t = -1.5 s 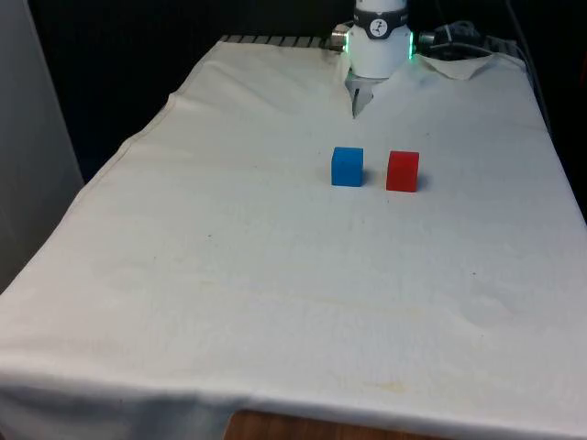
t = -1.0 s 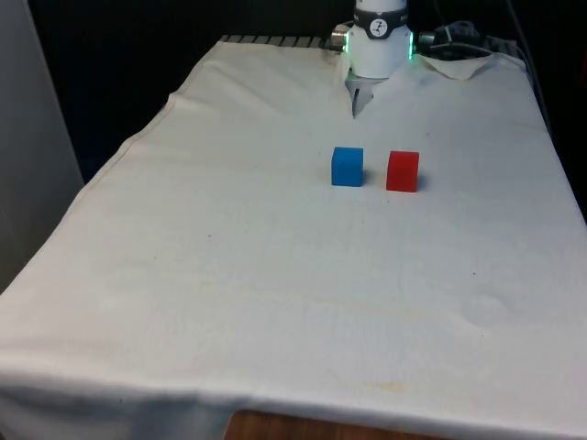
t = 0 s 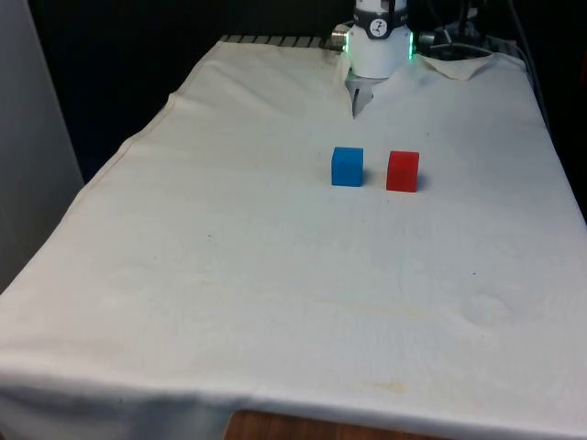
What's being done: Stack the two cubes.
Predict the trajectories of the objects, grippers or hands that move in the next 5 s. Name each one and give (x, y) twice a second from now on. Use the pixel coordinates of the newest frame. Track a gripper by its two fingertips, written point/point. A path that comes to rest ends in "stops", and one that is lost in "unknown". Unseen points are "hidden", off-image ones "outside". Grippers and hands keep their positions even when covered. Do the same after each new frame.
black two-finger gripper: (391, 28)/(461, 33) (399, 57)/(467, 62) (407, 86)/(473, 91) (409, 110)/(473, 114) (407, 127)/(468, 131) (404, 137)/(463, 141) (402, 141)/(461, 145) (401, 143)/(459, 147) (395, 148)/(454, 152) (389, 155)/(447, 160) (382, 161)/(439, 166)

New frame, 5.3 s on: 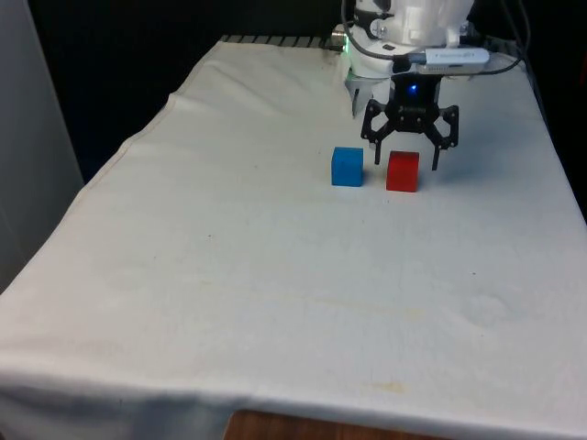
red cube: (403, 171) (403, 171) (403, 171) (404, 171) (403, 166) (401, 152) (398, 134) (387, 118) (373, 113) (357, 122) (346, 133)
black two-finger gripper: (377, 164)/(434, 170) (376, 168)/(433, 173) (380, 172)/(428, 177) (384, 174)/(423, 179) (386, 170)/(420, 174) (383, 155)/(418, 159) (379, 136)/(416, 141) (368, 120)/(404, 125) (355, 115)/(391, 121) (339, 124)/(374, 129) (328, 134)/(362, 141)

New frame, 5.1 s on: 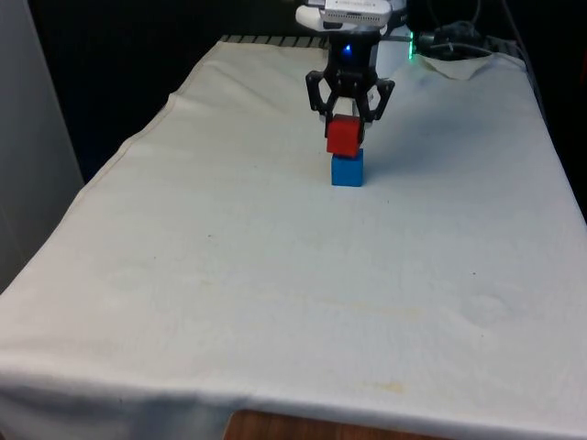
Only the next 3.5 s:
black two-finger gripper: (327, 137)/(360, 143) (323, 140)/(358, 147) (324, 141)/(358, 147) (327, 142)/(362, 149) (321, 137)/(371, 146) (318, 129)/(373, 138) (317, 109)/(374, 117) (317, 94)/(375, 103)

